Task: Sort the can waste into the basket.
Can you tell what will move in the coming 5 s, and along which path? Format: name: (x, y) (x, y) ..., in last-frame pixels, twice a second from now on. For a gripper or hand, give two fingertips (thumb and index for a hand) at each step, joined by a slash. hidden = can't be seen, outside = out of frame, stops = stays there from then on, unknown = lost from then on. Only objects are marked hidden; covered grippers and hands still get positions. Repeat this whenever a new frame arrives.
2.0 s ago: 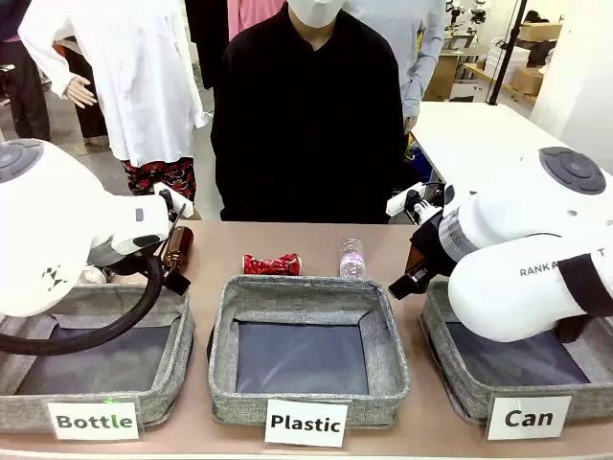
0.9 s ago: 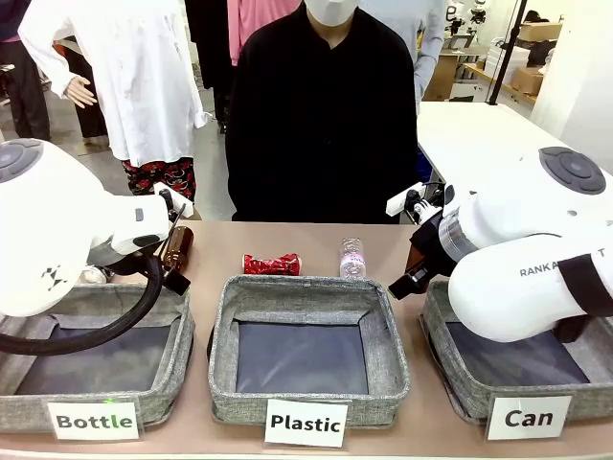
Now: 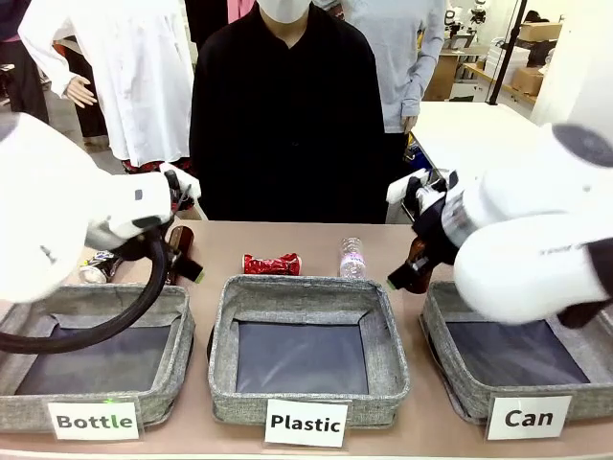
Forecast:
large clear plastic bottle: hidden (471, 250) (471, 250) (471, 250) (471, 250) (471, 250) (475, 252) (448, 175) (365, 250) (311, 327) (318, 340)
hand on the right: outside outside outside outside outside (432, 207)/(465, 215) (438, 233)/(476, 233) (413, 179)/(450, 170) (353, 238)/(385, 244) (314, 261)/(334, 276) (316, 177)/(315, 186)
robot's left gripper: (197, 279)/(164, 257) (112, 232)/(80, 223) outside outside outside (18, 205)/outside (75, 214)/(22, 217) (85, 214)/(36, 218) (112, 237)/(70, 239) (122, 259)/(83, 260) (119, 268)/(95, 268)
robot's right gripper: (424, 262)/(391, 283) (497, 236)/(463, 223) outside outside outside stops

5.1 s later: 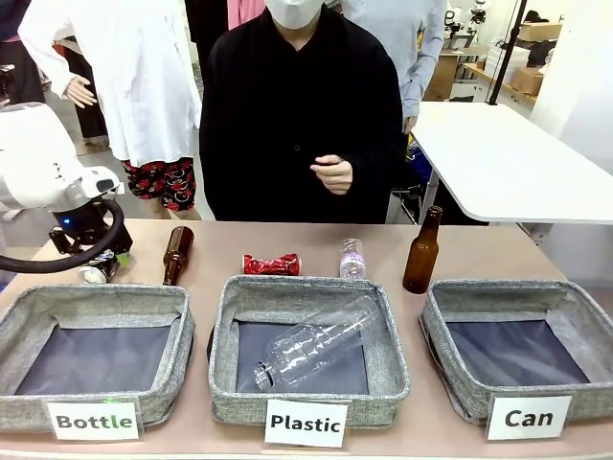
crushed black Pepsi can: (105, 259) (106, 259) (102, 232) (59, 245) (43, 279) (188, 240) (407, 269) (582, 293) (581, 295) (567, 311) (527, 347)
brown glass bottle: (176, 255) (176, 255) (176, 255) (176, 255) (176, 255) (176, 255) (178, 252) (171, 241) (134, 248) (114, 310) (112, 342)
hand on the left: outside outside outside outside outside (244, 200)/(237, 210) (217, 224)/(198, 232) (188, 237)/(159, 242) (150, 243)/(118, 253) (126, 280)/(97, 297) (129, 271)/(99, 290)
robot's left gripper: (118, 267)/(94, 267) (118, 269)/(101, 269) (113, 243)/(97, 242) (70, 265)/(67, 257) (39, 302)/(44, 290) (165, 276)/(168, 257) (450, 329)/(446, 302) (562, 318)/(556, 292) (558, 327)/(550, 303) (556, 321)/(545, 282) (548, 317)/(531, 262)

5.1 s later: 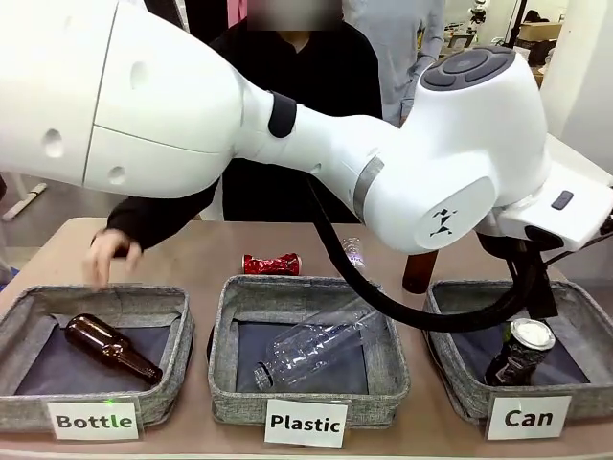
brown glass bottle: (421, 252) (421, 252) (421, 252) (421, 252) (421, 252) (421, 252) (420, 250) (417, 247) (400, 236) (324, 196) (246, 219)
hand on the left: (129, 269)/(100, 288) outside outside outside outside outside outside outside outside (300, 197)/(309, 208) (257, 219)/(261, 229)
hand on the right: outside outside outside outside outside (354, 208)/(351, 221) (365, 221)/(369, 232) (382, 244)/(398, 251) (385, 250)/(407, 256) (326, 194)/(336, 209) (305, 176)/(308, 192)
robot's left gripper: (543, 314)/(527, 261) (489, 311)/(473, 263) (340, 280)/(325, 241) (125, 210)/(119, 224) outside (23, 209)/(26, 244) stops
robot's right gripper: outside outside outside (594, 283)/(585, 228) (573, 296)/(557, 240) (575, 292)/(560, 236) (575, 292)/(560, 236) (548, 275)/(526, 238) (567, 263)/(549, 229) outside outside

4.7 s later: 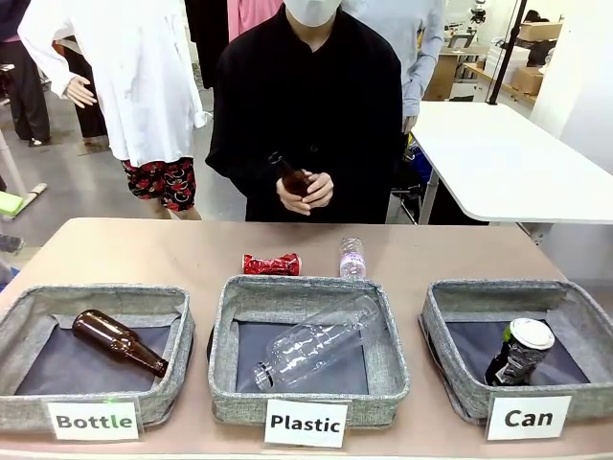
small plastic bottle with pink label: (352, 262) (352, 262) (352, 262) (352, 262) (352, 262) (352, 262) (352, 262) (348, 258) (344, 255) (334, 263) (314, 287)
brown glass bottle: (294, 180) (213, 244) (133, 308) (69, 359) stops
hand on the left: (300, 197)/(309, 208) (228, 233)/(229, 244) (155, 269)/(149, 279) (98, 297)/(85, 308) outside outside outside outside outside outside outside
hand on the right: (303, 172)/(307, 190) (306, 179)/(309, 193) (310, 187)/(310, 197) (310, 193)/(307, 200) (292, 193)/(288, 201) (282, 194)/(278, 201) (278, 195)/(274, 201) (297, 213)/(304, 219) (317, 231)/(334, 237) (329, 236)/(351, 242) (330, 224)/(346, 230)
robot's left gripper: (18, 209)/(21, 245) (18, 210)/(22, 245) outside outside outside outside stops
robot's right gripper: outside outside (468, 261)/(444, 246) (436, 263)/(410, 251) (456, 238)/(431, 219) (387, 214)/(365, 202) (342, 219)/(317, 214) (342, 226)/(317, 230) (316, 224)/(295, 245) (434, 175)/(401, 183) (594, 194)/(582, 160)

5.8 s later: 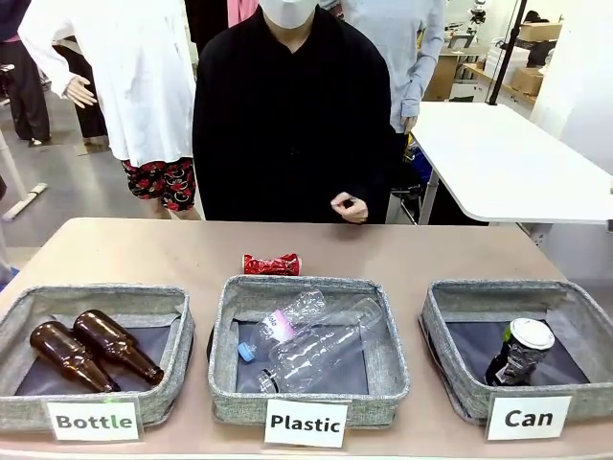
robot's right gripper: (609, 225)/outside (464, 206)/(437, 187) (375, 220)/(342, 230) (341, 249)/(306, 263) (340, 249)/(305, 263) (319, 245)/(294, 267) (298, 241)/(285, 270) (301, 236)/(294, 267) (299, 231)/(297, 261) (296, 225)/(292, 254) (284, 223)/(280, 252)

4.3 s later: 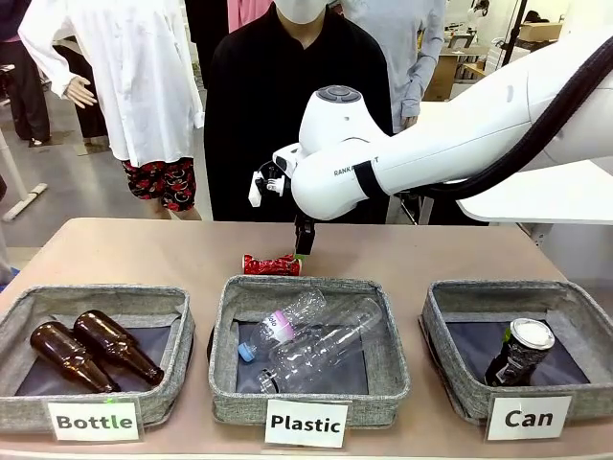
crushed red can: (272, 265) (272, 265) (272, 266) (269, 264) (265, 263) (266, 263) (266, 264) (267, 263) (268, 261) (275, 249) (277, 237)
robot's right gripper: (299, 228)/(296, 258) (288, 221)/(284, 251) (285, 228)/(281, 257) (283, 241)/(279, 268) (285, 249)/(281, 274) (284, 253)/(279, 277) (274, 258)/(273, 283) (269, 268)/(270, 283) (270, 271)/(270, 274) (272, 274)/(272, 275) (282, 246)/(282, 246)

